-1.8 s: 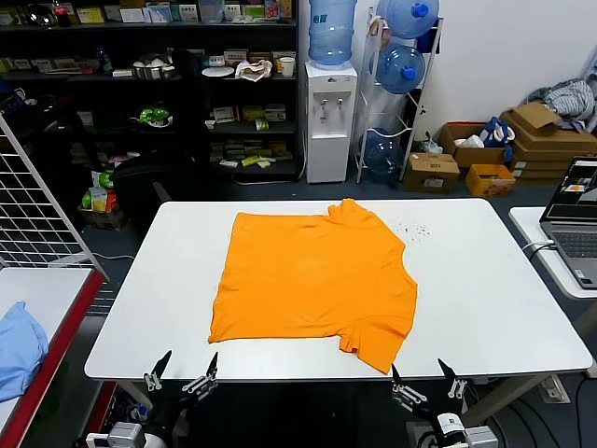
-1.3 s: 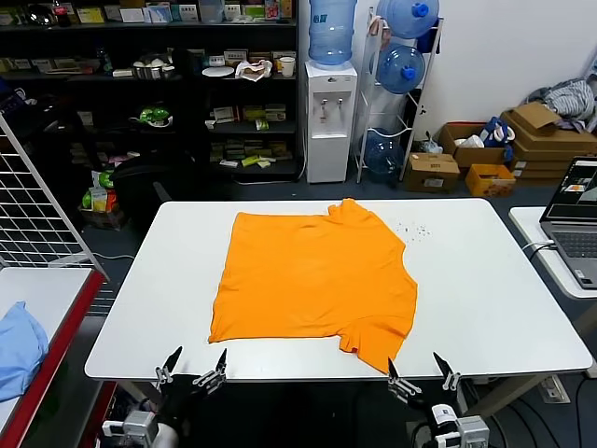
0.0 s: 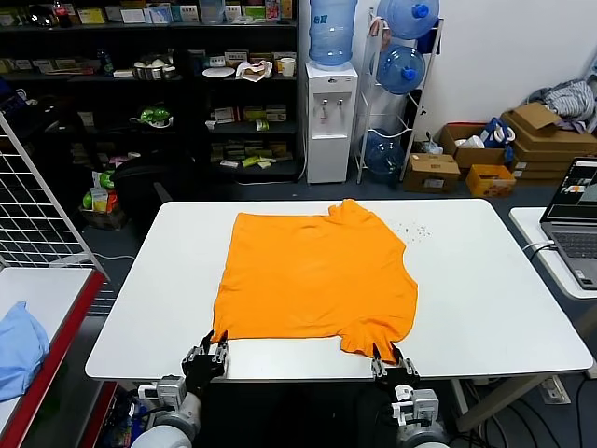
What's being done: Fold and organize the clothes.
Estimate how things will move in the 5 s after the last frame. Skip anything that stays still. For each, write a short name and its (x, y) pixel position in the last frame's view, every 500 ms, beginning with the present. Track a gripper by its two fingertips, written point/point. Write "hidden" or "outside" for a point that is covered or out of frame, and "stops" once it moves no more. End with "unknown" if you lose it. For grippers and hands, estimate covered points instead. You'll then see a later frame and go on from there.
orange T-shirt: (317, 281) (318, 287) (323, 293) (328, 288) (326, 276) (324, 271) (324, 271) (324, 271) (324, 271) (324, 271) (325, 277)
robot's left gripper: (216, 337)/(228, 337) (219, 340)/(221, 340) (222, 344)/(225, 344) (229, 318)/(231, 317) (231, 282)/(233, 282) (219, 273)/(237, 272) (213, 299)/(247, 297) (213, 311)/(246, 309) (212, 313)/(245, 311) (225, 314)/(241, 314) (226, 317)/(228, 317)
robot's right gripper: (386, 341)/(373, 341) (383, 344)/(380, 344) (404, 347)/(400, 347) (401, 307)/(398, 307) (387, 271)/(383, 271) (393, 256)/(371, 256) (426, 273)/(390, 276) (436, 294)/(401, 297) (427, 299)/(403, 301) (419, 300)/(415, 300) (427, 302)/(424, 302)

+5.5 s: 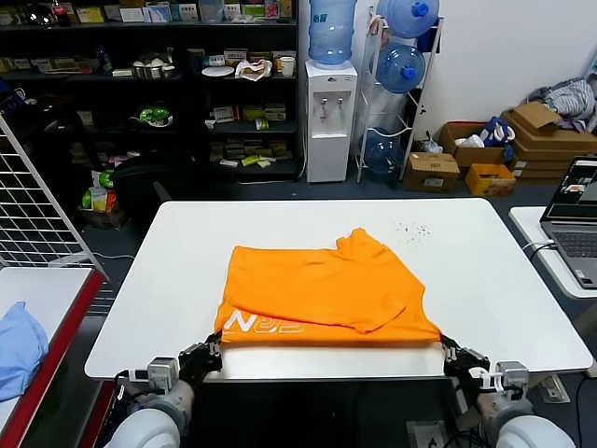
orange T-shirt: (327, 294) (329, 309) stops
robot's left gripper: (221, 332)/(223, 332) (217, 340)/(229, 341) (205, 286)/(236, 285) (218, 253)/(247, 251) (220, 251)/(249, 249) (225, 252)/(248, 251) (236, 250)/(243, 250) (239, 250)/(241, 250) (234, 249)/(248, 250) (234, 253)/(251, 254) (241, 253)/(243, 253)
robot's right gripper: (443, 334)/(440, 334) (451, 327)/(434, 328) (440, 252)/(404, 251) (400, 224)/(369, 221) (381, 234)/(352, 232) (369, 238)/(353, 237) (361, 234)/(358, 234) (361, 229)/(359, 228) (360, 229)/(358, 228) (362, 230)/(360, 229) (366, 228)/(364, 228)

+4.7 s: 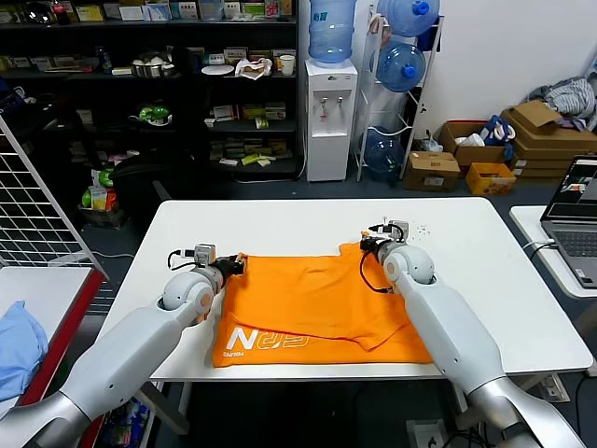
orange T-shirt: (329, 309) (330, 310) (331, 310) (332, 318) (334, 328) (334, 328) (334, 328) (335, 328) (330, 328) (274, 324) (209, 319)
robot's left gripper: (239, 254)/(248, 254) (238, 251)/(240, 251) (237, 260)/(239, 260) (238, 282)/(240, 282) (232, 297)/(243, 299) (215, 307)/(247, 311) (215, 312)/(247, 314) (232, 320)/(244, 321) (235, 319)/(237, 319) (185, 306)/(187, 306) (104, 289)/(107, 289)
robot's right gripper: (363, 230)/(361, 229) (370, 227)/(368, 227) (389, 239)/(387, 239) (405, 265)/(402, 265) (413, 282)/(398, 283) (425, 287)/(390, 289) (427, 290)/(391, 291) (428, 289)/(392, 290) (426, 286)/(391, 287) (415, 279)/(381, 280) (403, 275)/(370, 277)

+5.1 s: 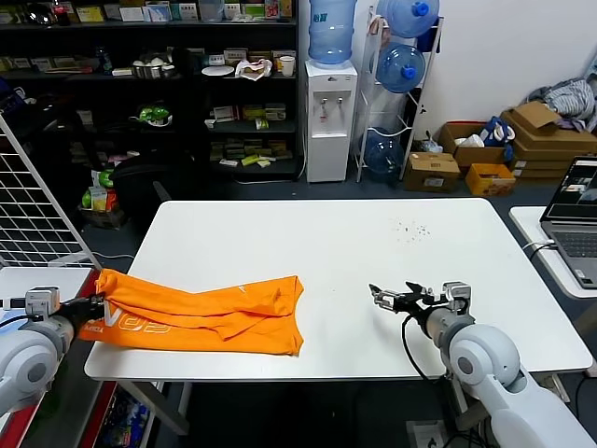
orange T-shirt: (196, 318) (226, 318) (243, 317) (248, 317) (248, 318) (248, 318) (248, 318) (248, 318) (248, 318) (248, 318) (229, 315)
robot's left gripper: (101, 289)/(104, 289) (173, 295)/(176, 295) (237, 296)/(240, 295) (268, 292)/(271, 292) (263, 285)/(282, 283) (190, 293)/(224, 291) (185, 308)/(216, 310) (184, 309)/(214, 311) (194, 311)/(211, 312) (206, 309)/(209, 309) (192, 298)/(194, 298)
robot's right gripper: (402, 276)/(369, 277) (404, 281)/(370, 282) (405, 284)/(371, 284) (405, 285)/(371, 285) (405, 285)/(371, 285) (404, 285)/(370, 285) (406, 286)/(372, 286) (406, 288)/(372, 288) (406, 288)/(372, 288) (406, 289)/(373, 289) (404, 283)/(370, 284)

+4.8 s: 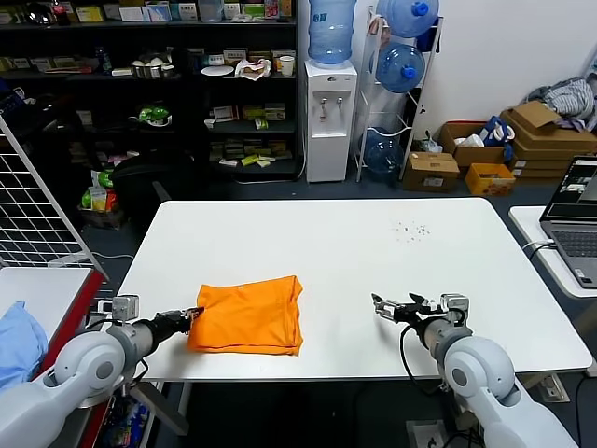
orange T-shirt: (247, 317) (201, 311) (158, 303) (150, 298) (225, 300) (307, 307) (326, 306) stops
robot's left gripper: (203, 306)/(204, 306) (159, 287)/(162, 288) (103, 275)/(105, 275) (116, 268)/(118, 268) (276, 279)/(278, 279) (355, 281)/(357, 281) (373, 282)/(385, 281) (330, 260)/(361, 255) (205, 251)/(238, 251) (168, 317)/(212, 327) (174, 353)/(221, 366)
robot's right gripper: (406, 286)/(372, 286) (403, 278)/(369, 280) (405, 274)/(371, 276) (403, 275)/(369, 277) (412, 280)/(377, 280) (418, 279)/(382, 278) (429, 279)/(392, 279) (450, 260)/(412, 262) (477, 266)/(436, 271) (479, 306)/(436, 313) (472, 333)/(428, 342)

